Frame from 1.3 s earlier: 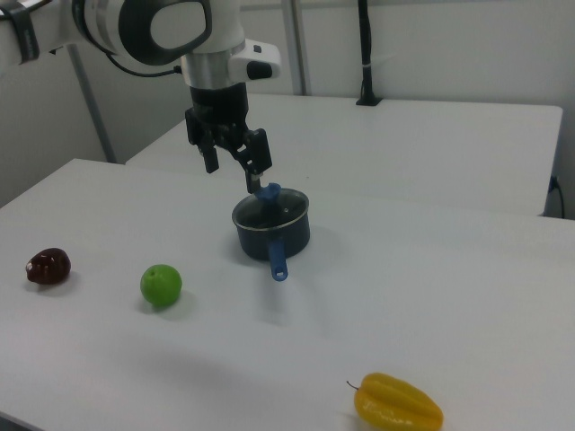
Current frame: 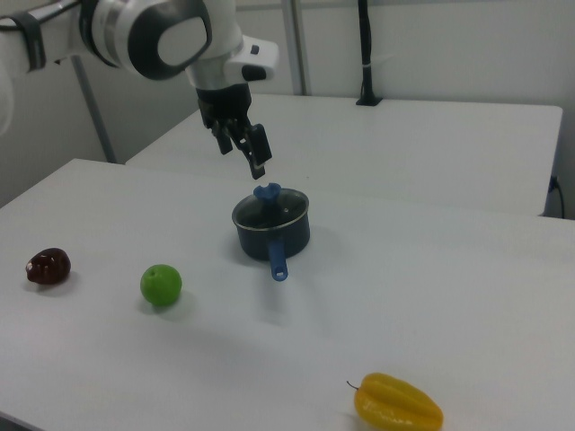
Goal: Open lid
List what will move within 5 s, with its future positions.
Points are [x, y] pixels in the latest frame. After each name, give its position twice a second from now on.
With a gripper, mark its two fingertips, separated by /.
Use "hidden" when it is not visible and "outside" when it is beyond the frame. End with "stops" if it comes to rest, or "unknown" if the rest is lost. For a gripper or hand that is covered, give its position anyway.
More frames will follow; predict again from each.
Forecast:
glass lid with blue knob: [270, 207] [270, 207] [270, 207] [270, 207] [270, 207] [270, 207] [271, 207] [277, 206] [311, 210] [345, 228] [379, 273]
gripper: [260, 175]/[231, 153] [265, 174]/[257, 144] [276, 186]/[271, 158] [282, 193]/[276, 167] [278, 203]/[270, 179] [274, 207]/[267, 184] [275, 204]/[270, 189] [278, 198]/[273, 183] [296, 181]/[290, 165] [367, 220]/[360, 201] [395, 275]/[386, 254]

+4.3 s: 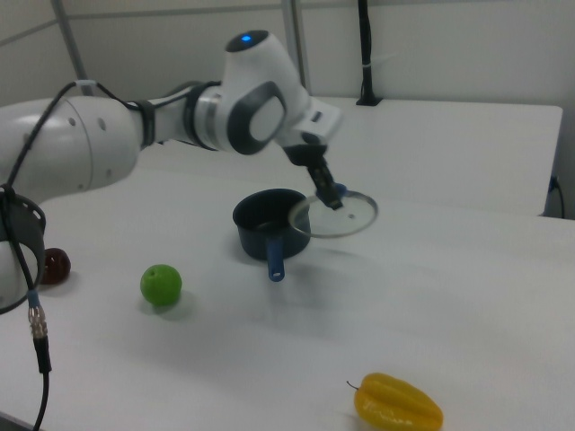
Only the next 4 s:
glass lid with blue knob: [333, 213] [367, 257] [386, 283] [384, 287] [382, 289] stops
gripper: [339, 206]/[332, 189] [397, 259]/[388, 238] [392, 279]/[383, 258] [390, 285]/[381, 264] [390, 285]/[381, 264] [391, 289]/[378, 260] [373, 241]/[357, 209] [263, 195]/[240, 174] [223, 180]/[195, 164]

